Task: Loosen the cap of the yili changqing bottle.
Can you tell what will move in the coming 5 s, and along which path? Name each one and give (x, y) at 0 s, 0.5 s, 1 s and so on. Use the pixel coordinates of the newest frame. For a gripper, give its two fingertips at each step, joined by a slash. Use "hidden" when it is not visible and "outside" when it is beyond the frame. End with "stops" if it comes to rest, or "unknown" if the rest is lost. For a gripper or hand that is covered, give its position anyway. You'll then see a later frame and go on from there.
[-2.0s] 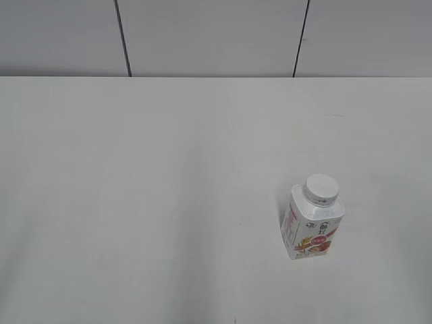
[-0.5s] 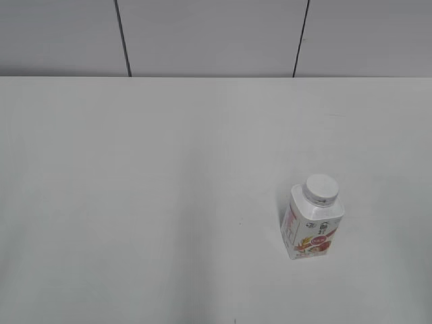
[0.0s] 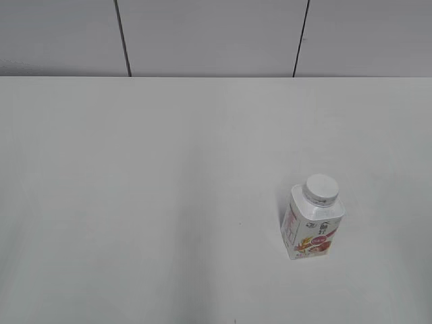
robot's left gripper: outside outside outside outside outside outside outside/(21, 68) (49, 77)/(85, 92) (76, 100)/(105, 114) (136, 106)/(160, 121) (174, 105)/(187, 120)

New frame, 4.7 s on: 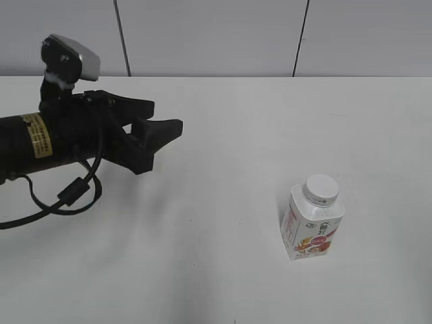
robot's left gripper: (161, 110)/(180, 124) (195, 114)/(206, 131) (245, 151)/(253, 176) (279, 180)/(291, 214) (300, 183)/(315, 219) (305, 183)/(322, 219) (311, 188)/(327, 223) (313, 204)/(322, 237) (312, 196)/(324, 226) (312, 200)/(323, 229) (313, 203)/(322, 232)

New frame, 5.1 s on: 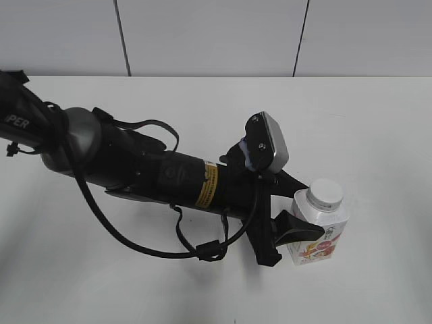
robot's right gripper: outside outside outside (393, 166)/(420, 161) (339, 187)/(366, 183) (319, 175)/(354, 173) (324, 183)/(349, 169) (324, 197)/(342, 178) (315, 196)/(334, 178) (315, 202)/(334, 186) (318, 202)/(334, 187)

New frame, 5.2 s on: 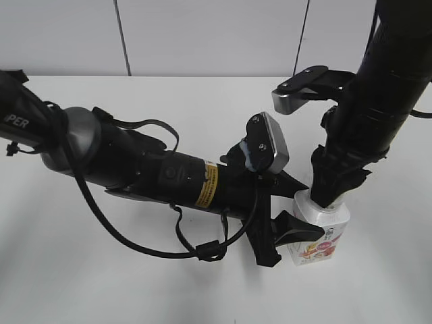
robot's right gripper: (321, 204)/(332, 186) (331, 206)/(320, 181) (332, 205)/(319, 181) (330, 198)/(322, 170) (318, 179)/(340, 164) (320, 176)/(347, 165) (324, 199)/(351, 187) (312, 189)/(336, 176) (311, 203)/(335, 190) (316, 205)/(337, 193) (329, 211)/(326, 187)

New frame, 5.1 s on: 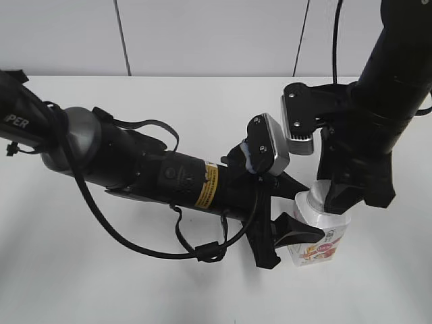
white bottle cap: (327, 194) (327, 194) (326, 192) (322, 188) (321, 186) (319, 186) (319, 187) (319, 188) (320, 188) (324, 185) (328, 179)
robot's left gripper: (313, 204)/(322, 234) (313, 204)/(322, 234) (314, 204)/(323, 234) (311, 199)/(320, 229) (308, 197)/(318, 226) (306, 200)/(315, 229) stops
robot's right gripper: (332, 211)/(323, 186) (333, 210)/(321, 184) (338, 210)/(320, 171) (348, 196)/(350, 160) (321, 175)/(347, 152) (313, 190)/(337, 165) (308, 198)/(332, 174) (310, 197)/(327, 180) (320, 205)/(323, 182) (331, 206)/(314, 181) (332, 199)/(313, 175)

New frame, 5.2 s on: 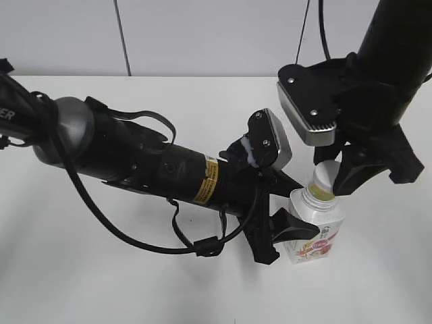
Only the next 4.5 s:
white yogurt bottle: (313, 224) (303, 213) (293, 202) (275, 185) (260, 173) (260, 172) stops
white bottle cap: (330, 176) (369, 151) (408, 125) (386, 147) (353, 176) (345, 183) stops
robot's left gripper: (306, 201)/(314, 231) (306, 201)/(314, 231) (297, 193)/(307, 220) (253, 158)/(265, 178) (251, 156)/(262, 177) (249, 156)/(261, 177) (229, 157)/(244, 184) (160, 127)/(179, 153) (55, 102)/(88, 119) (16, 107)/(50, 120)
robot's right gripper: (341, 190)/(322, 165) (375, 159)/(378, 133) (407, 123)/(430, 113) (366, 151)/(389, 146) (342, 180)/(363, 177) (336, 181)/(367, 176) (340, 187)/(372, 181) (350, 163)/(383, 156) (355, 121)/(389, 113) (383, 96)/(419, 87)

